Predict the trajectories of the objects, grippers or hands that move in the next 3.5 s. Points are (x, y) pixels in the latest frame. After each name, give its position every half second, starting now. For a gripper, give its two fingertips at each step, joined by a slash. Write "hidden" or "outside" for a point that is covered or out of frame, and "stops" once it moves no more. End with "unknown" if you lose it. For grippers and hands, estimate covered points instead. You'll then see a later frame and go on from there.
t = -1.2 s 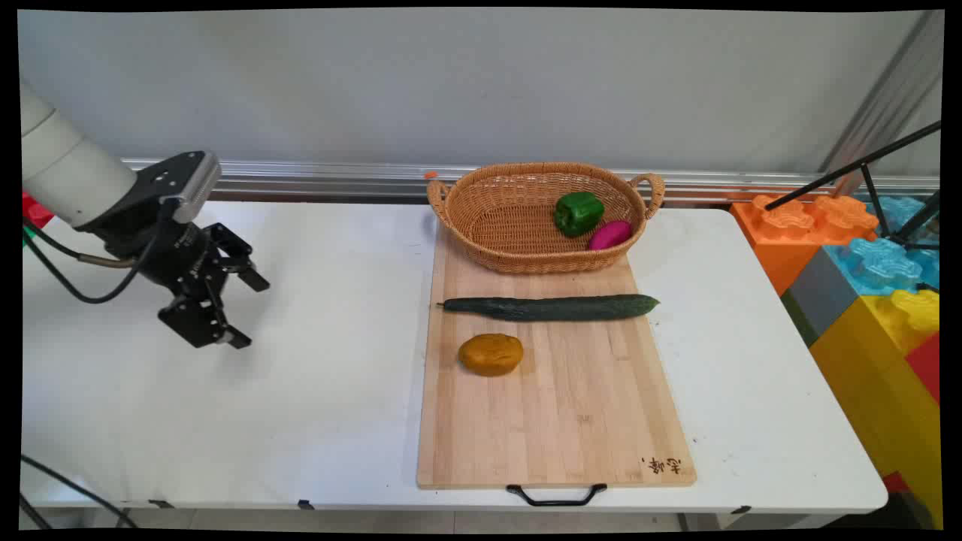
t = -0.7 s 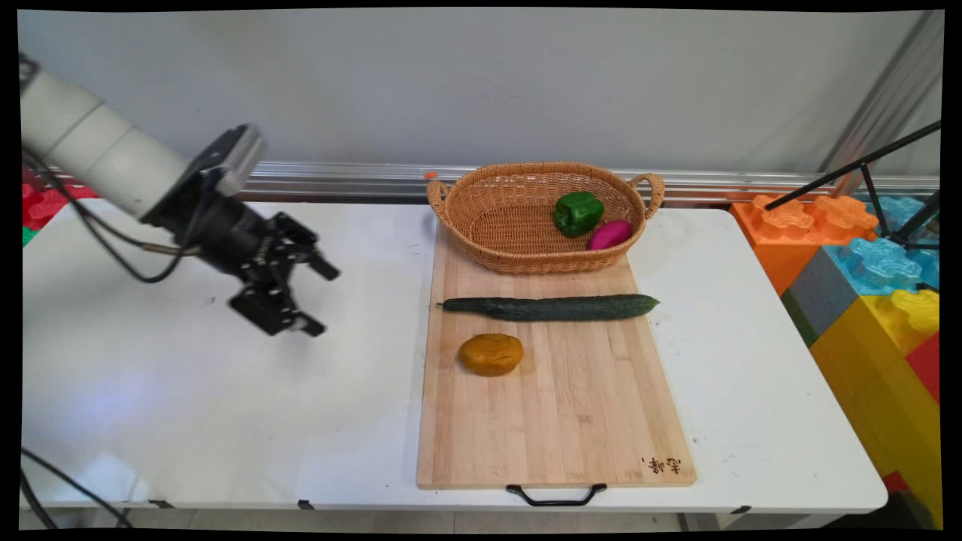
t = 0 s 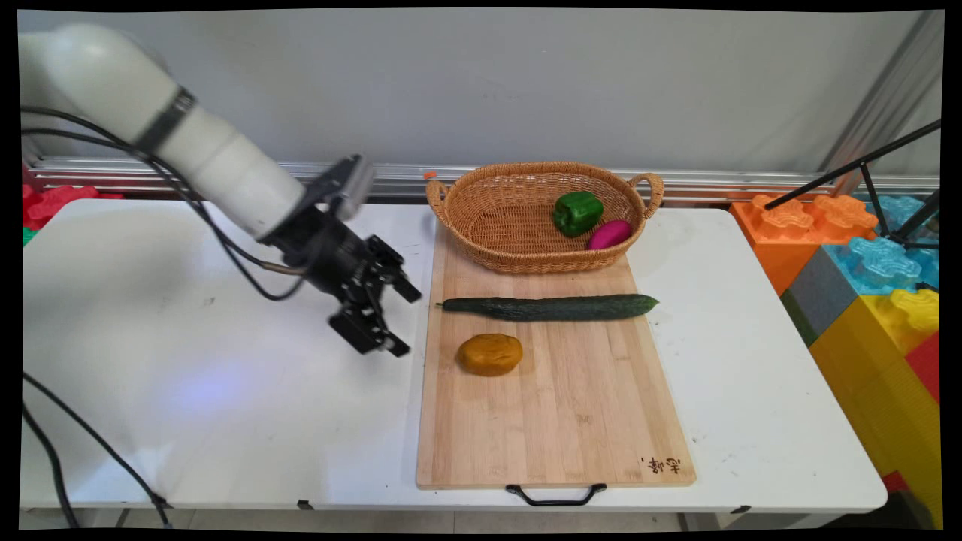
yellow-brown potato: (490, 355) (490, 355) (490, 355) (489, 348) (499, 296) (503, 262) (507, 227) (511, 195)
black robot gripper: (404, 352)/(418, 296) (444, 364)/(451, 316) (484, 377)/(484, 335) (485, 363)/(482, 329) (495, 311)/(490, 278) (502, 277)/(498, 248) (509, 243)/(505, 219) (516, 212)/(513, 191)

